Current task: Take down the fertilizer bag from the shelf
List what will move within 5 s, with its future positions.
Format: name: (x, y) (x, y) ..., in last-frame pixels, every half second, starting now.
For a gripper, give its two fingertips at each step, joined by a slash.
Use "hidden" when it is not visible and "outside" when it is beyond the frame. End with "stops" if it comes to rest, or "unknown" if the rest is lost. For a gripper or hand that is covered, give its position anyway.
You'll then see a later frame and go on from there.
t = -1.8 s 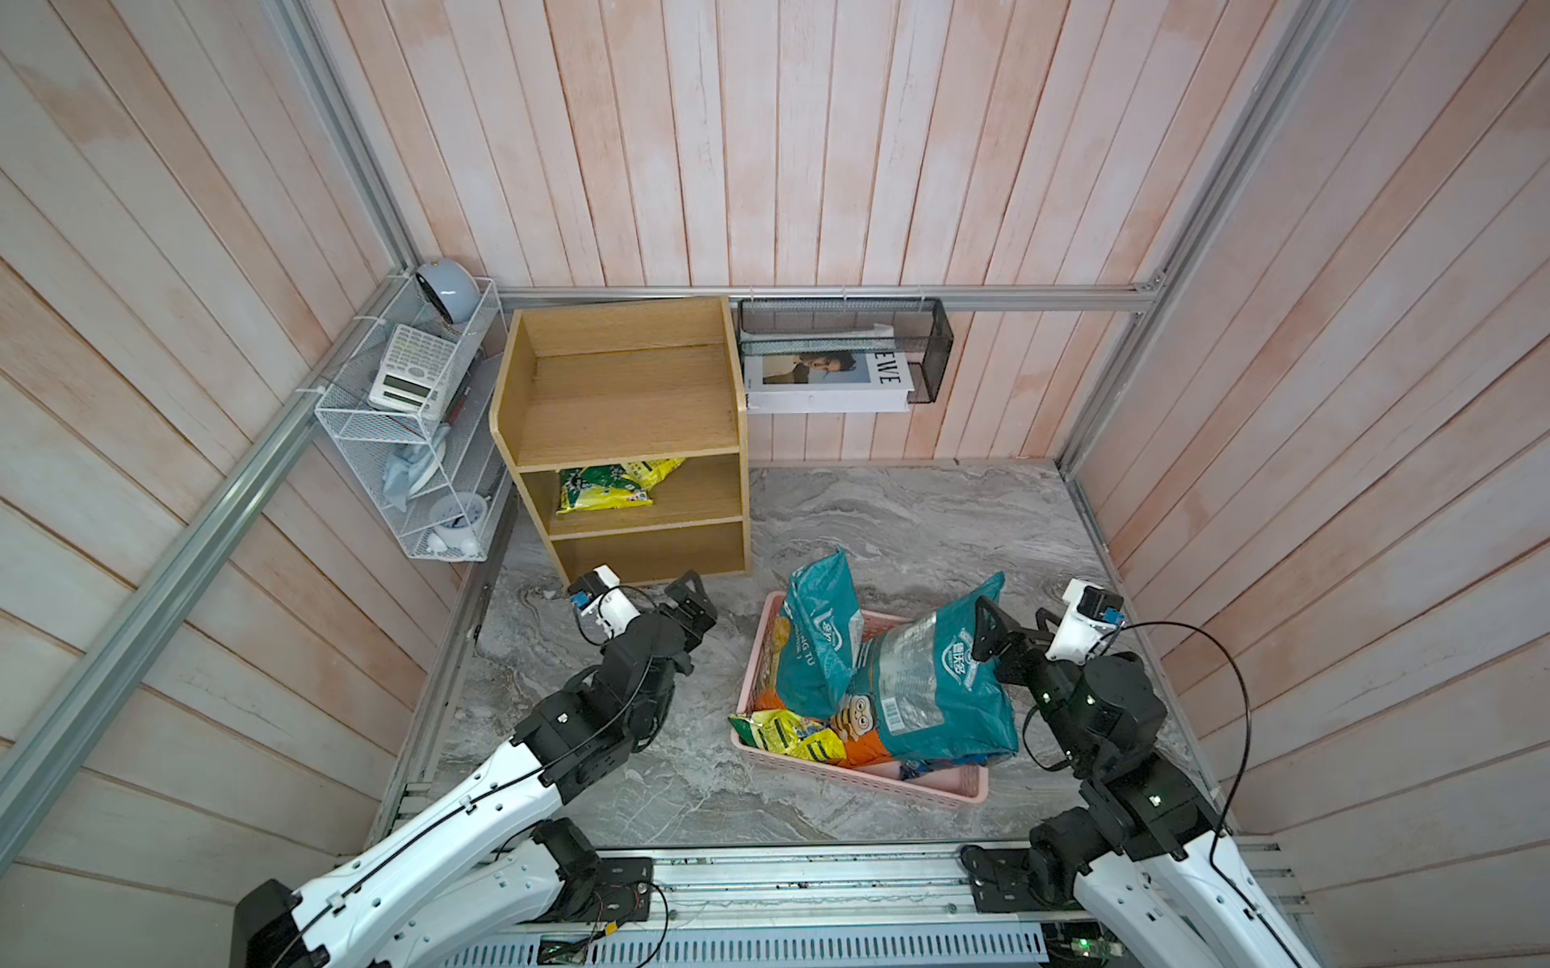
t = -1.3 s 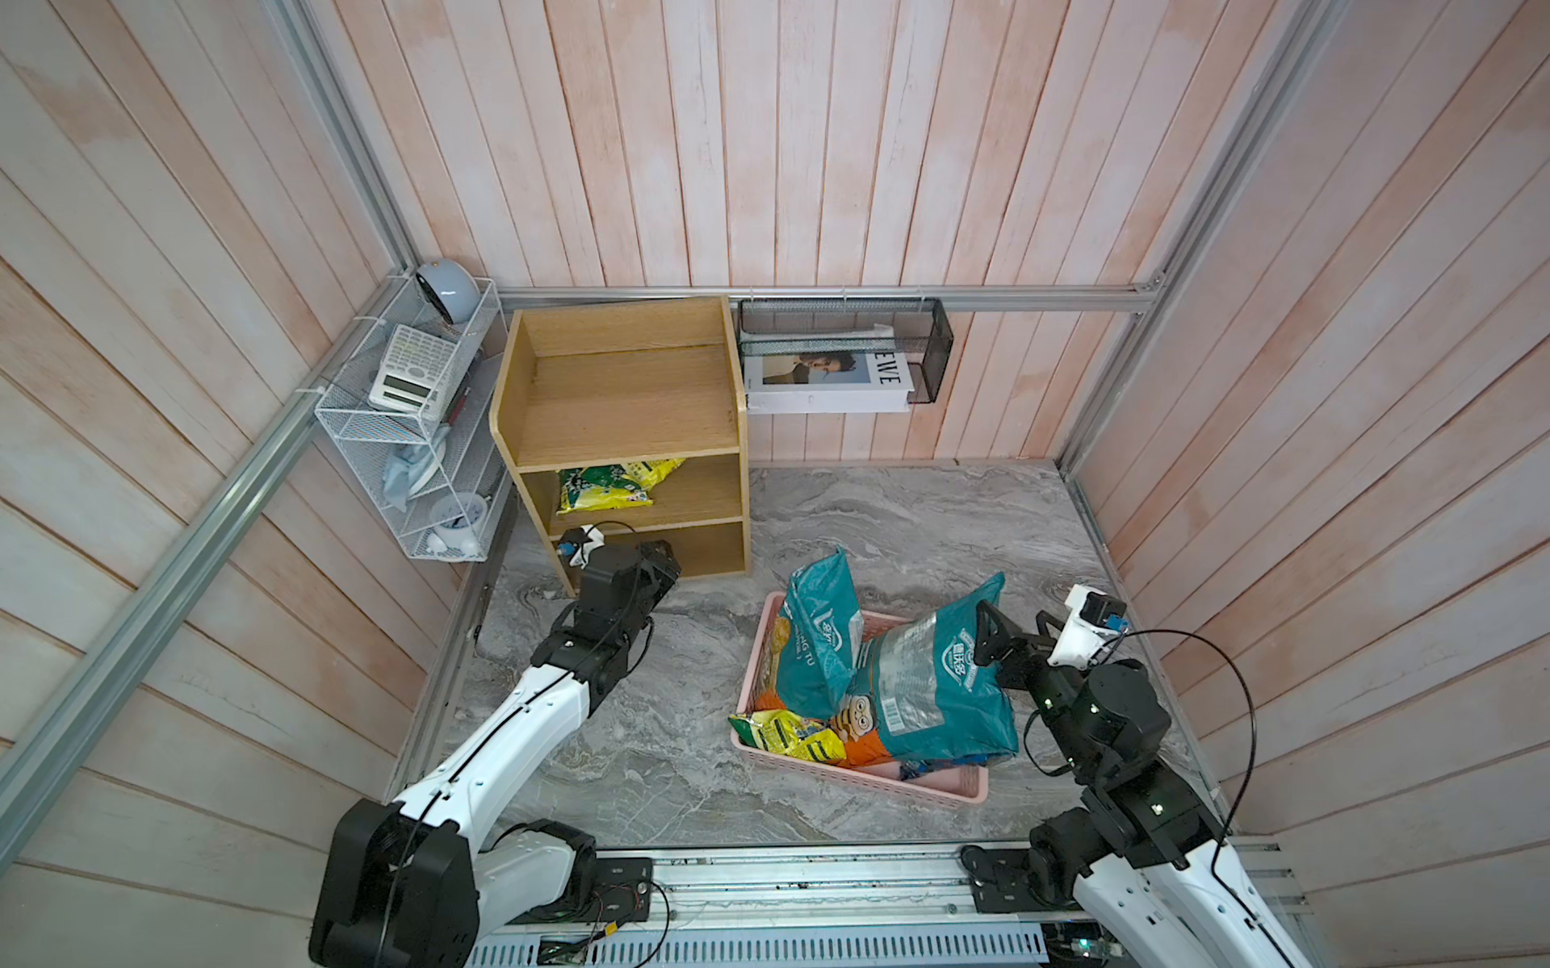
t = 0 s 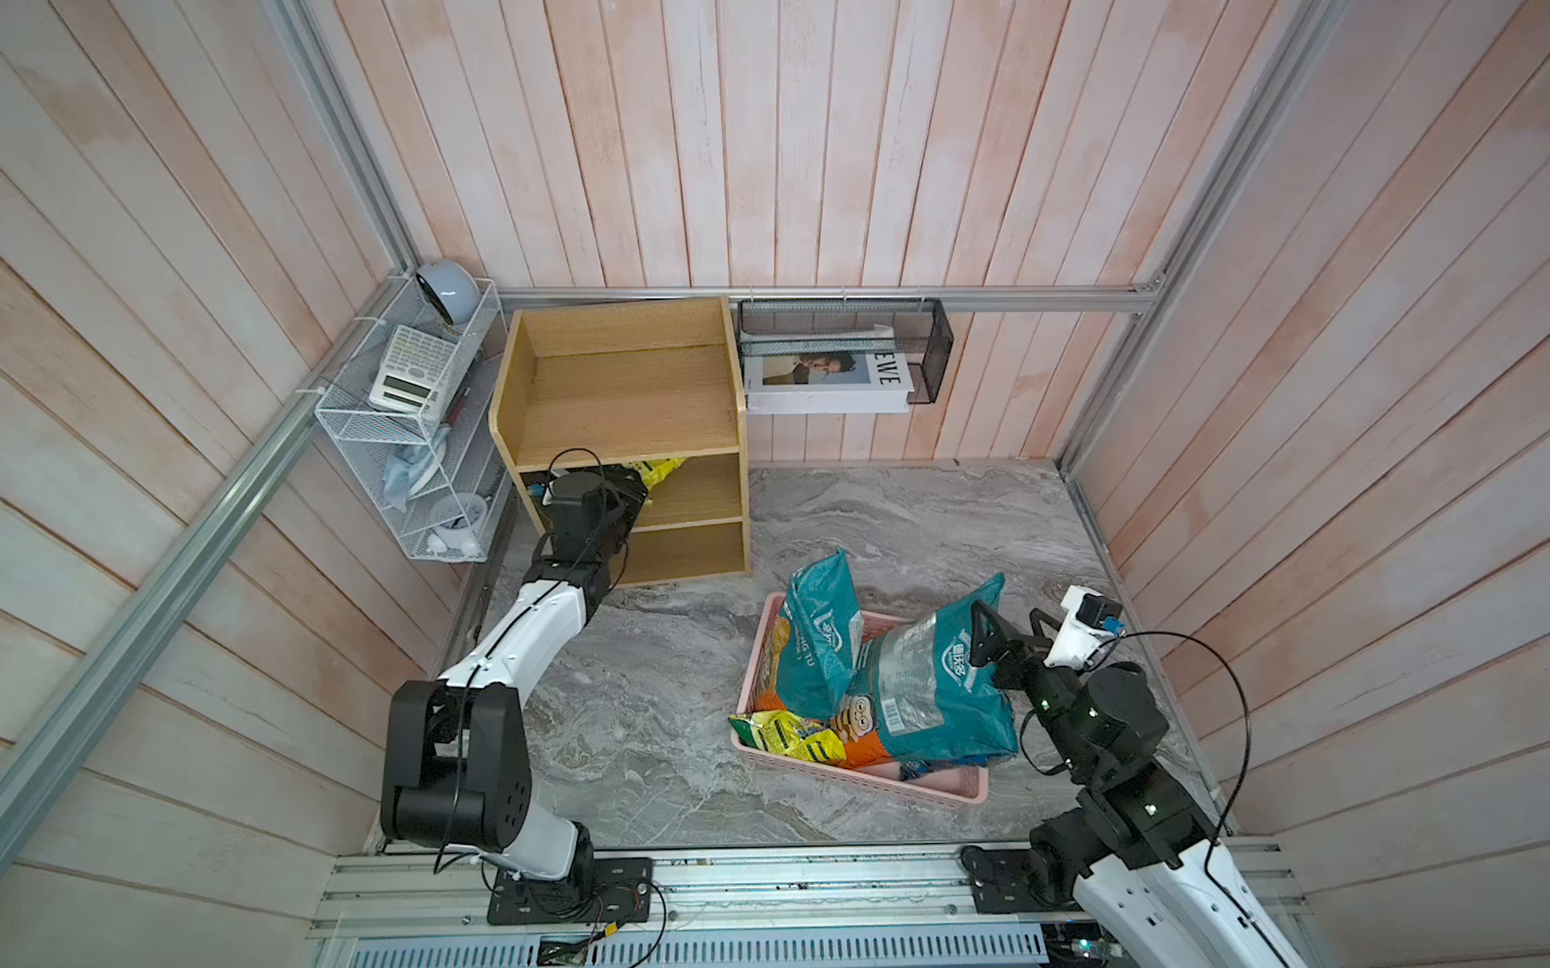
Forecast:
yellow and green fertilizer bag: (637, 469) (644, 467) (651, 465) (660, 471) (684, 503) (700, 544) (741, 629) hidden hidden hidden hidden
robot's left gripper: (622, 499)/(635, 471) (629, 482)/(635, 470) (631, 479)/(641, 458) (641, 470)/(641, 469) (668, 473)/(668, 473) (705, 523)/(706, 522) (767, 613)/(768, 613) (849, 687)/(850, 687) (890, 730)/(891, 730) (894, 731)/(895, 731) (855, 718)/(856, 718)

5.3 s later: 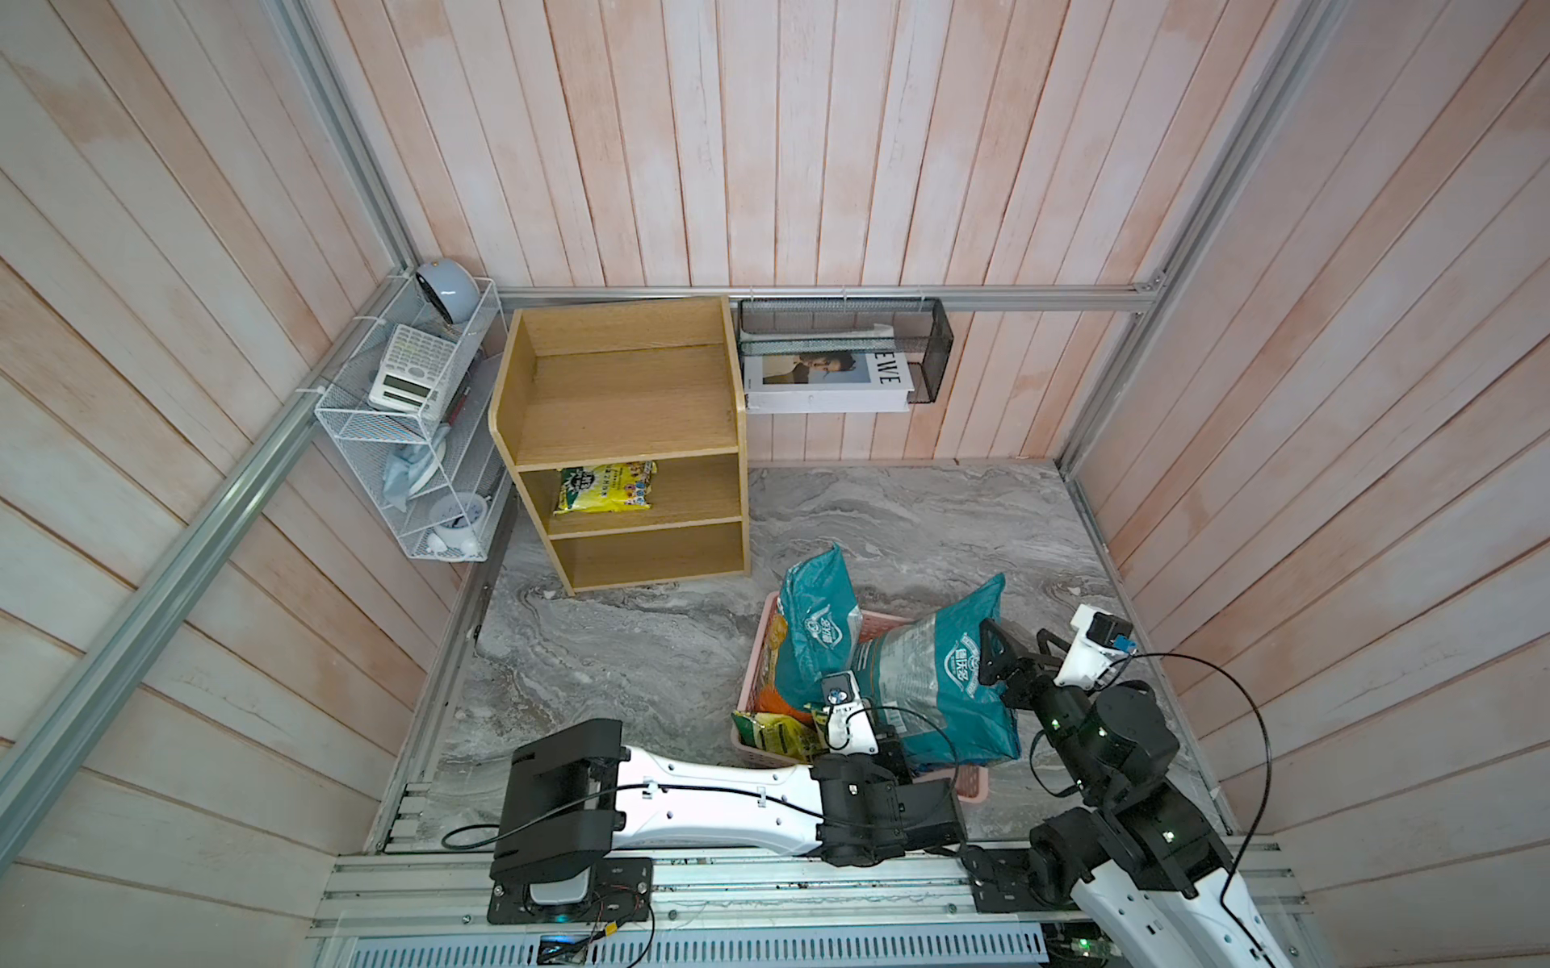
small teal and orange bag: (811, 632) (811, 632) (798, 623) (770, 604) (769, 604) (775, 602) (795, 605) (837, 625) (830, 628) stops
robot's left gripper: (863, 719)/(865, 719) (856, 711)/(909, 707) (789, 662)/(864, 653) (701, 611)/(747, 594) (628, 609)/(687, 576) (684, 597)/(685, 597) (754, 576)/(754, 575) (812, 622)/(812, 622) (769, 642)/(825, 630) (645, 586)/(677, 560) (633, 562)/(653, 535)

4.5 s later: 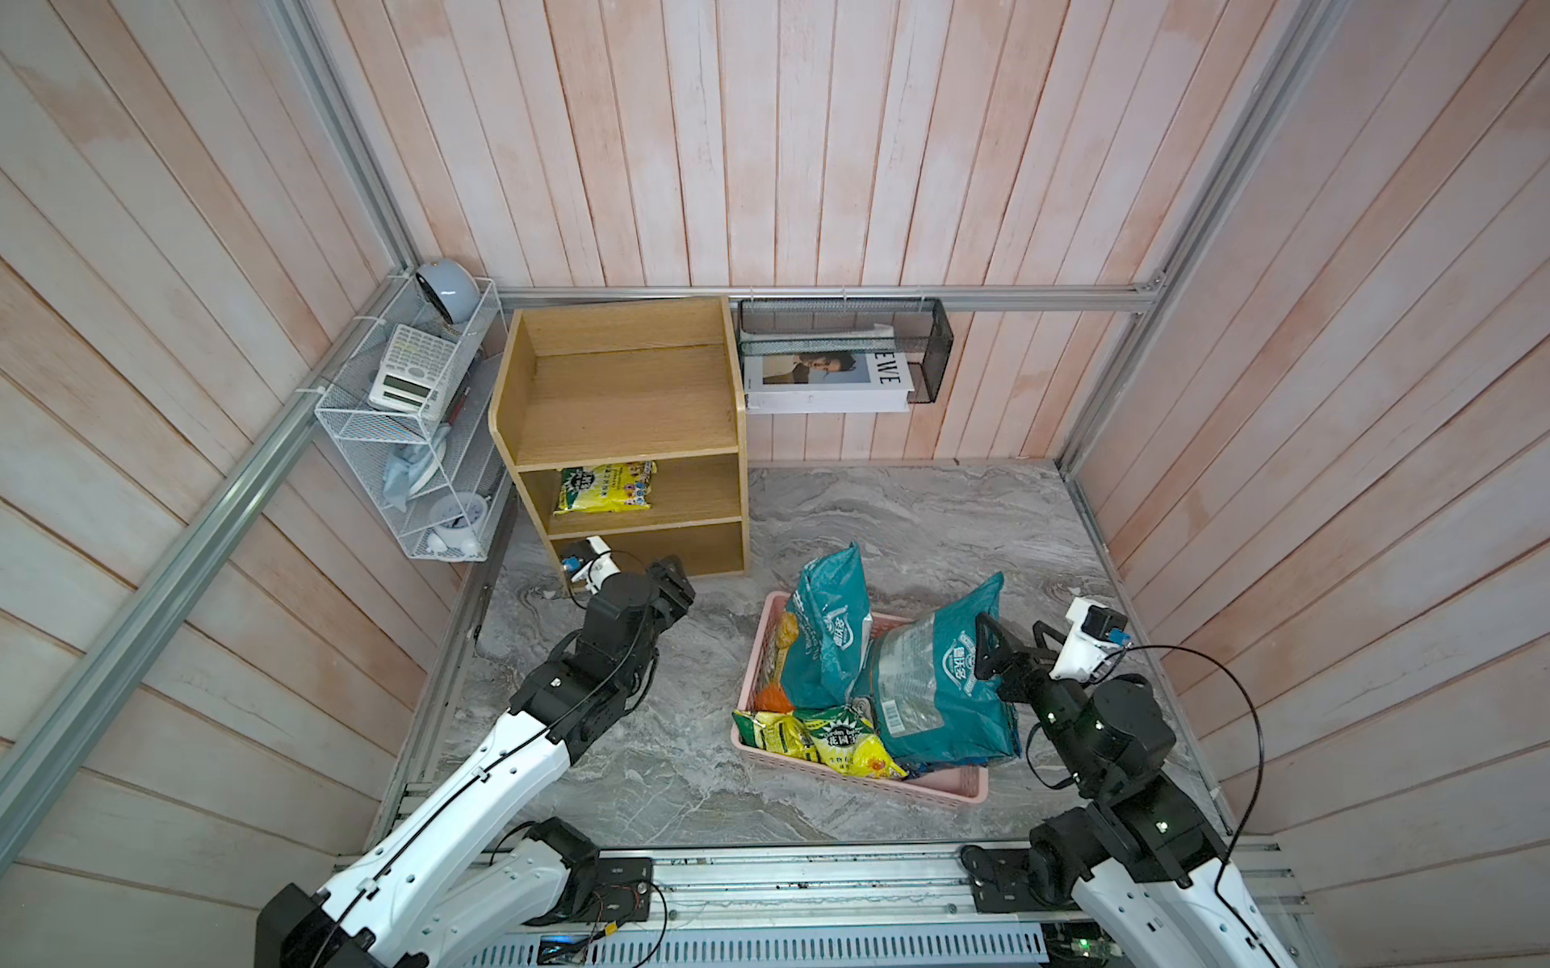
yellow and green fertilizer bag: (603, 489) (603, 489) (603, 488) (603, 487) (610, 499) (626, 529) (642, 559) (679, 588) (827, 675) (967, 734) (995, 759)
robot's left gripper: (645, 586)/(677, 560) (633, 562)/(654, 535) (634, 523)/(652, 497) (644, 516)/(658, 491) (642, 508)/(654, 485) (644, 503)/(644, 501) (634, 526)/(635, 525) (685, 579)/(687, 578) (817, 685)/(819, 686) (997, 735)/(1000, 736) (1022, 731)/(1024, 732)

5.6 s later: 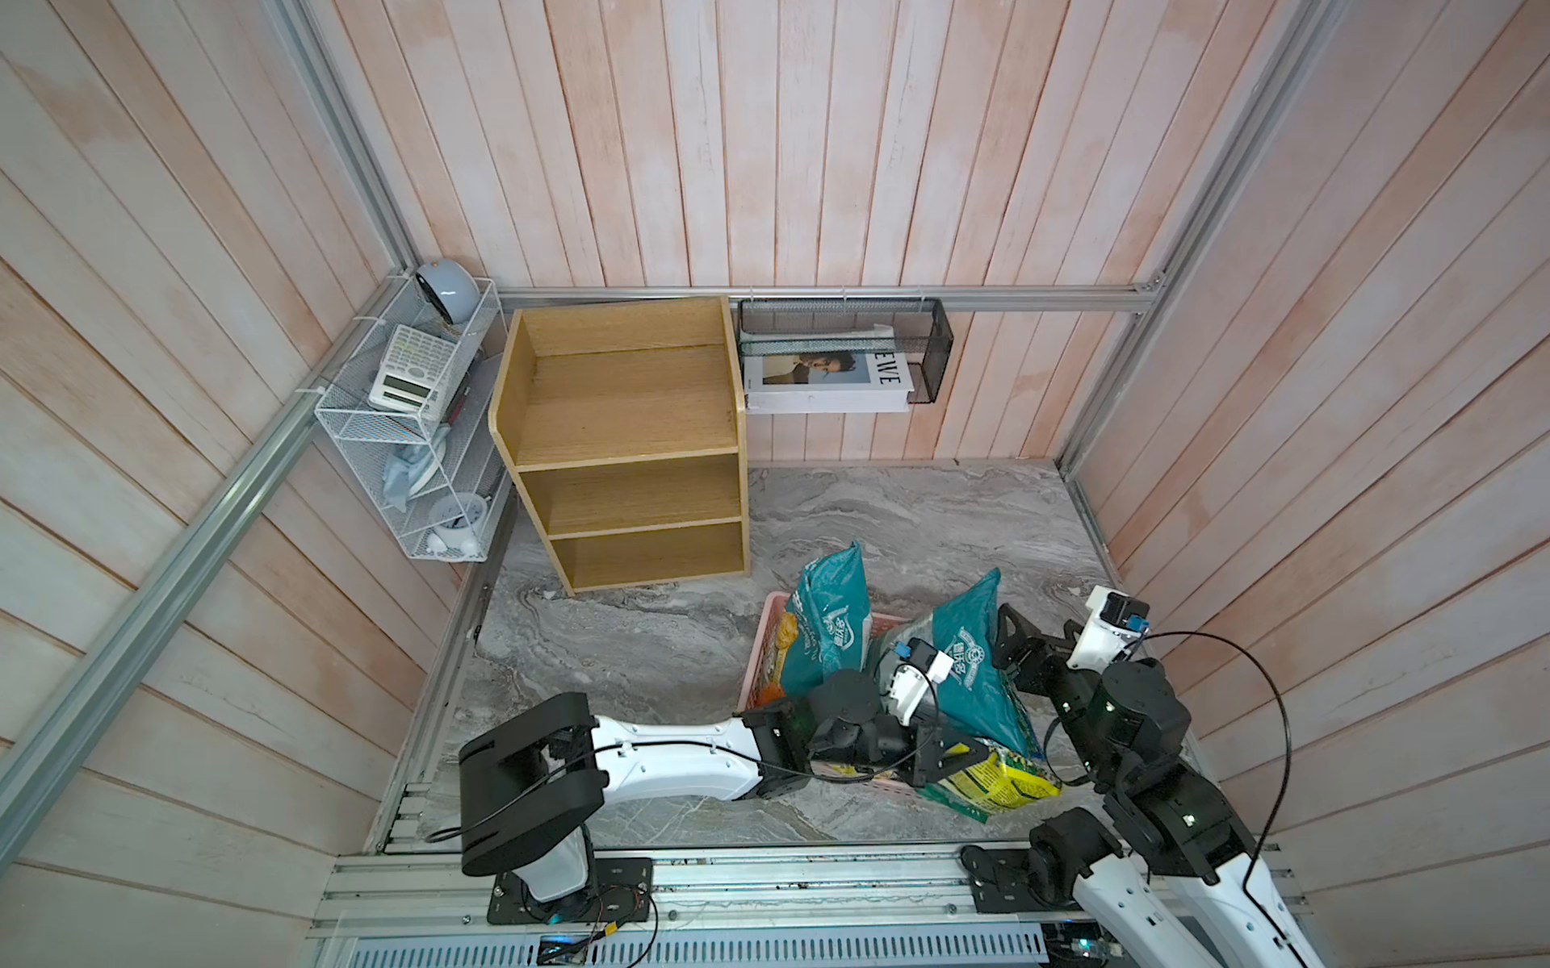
yellow and green fertilizer bag: (988, 777) (962, 757) (962, 754) (949, 751) (937, 748) (932, 758) stops
robot's left gripper: (985, 751)/(986, 751) (951, 713)/(952, 713) (949, 722)/(950, 724) (935, 717)/(936, 718) (916, 717)/(917, 718) (924, 729)/(926, 730) (902, 680)/(947, 732) (651, 547)/(713, 535) (521, 604)/(582, 569) (525, 615)/(584, 588) (540, 603)/(599, 583)
robot's right gripper: (1002, 607)/(1066, 623) (1002, 608)/(1065, 623) (1001, 607)/(1065, 623) (1042, 613)/(1097, 628) (1012, 660)/(1019, 661) (994, 671)/(1009, 673) (1019, 582)/(1075, 603) (1133, 591)/(1185, 647) (1054, 608)/(1111, 640) (996, 592)/(1059, 605) (992, 584)/(1053, 596)

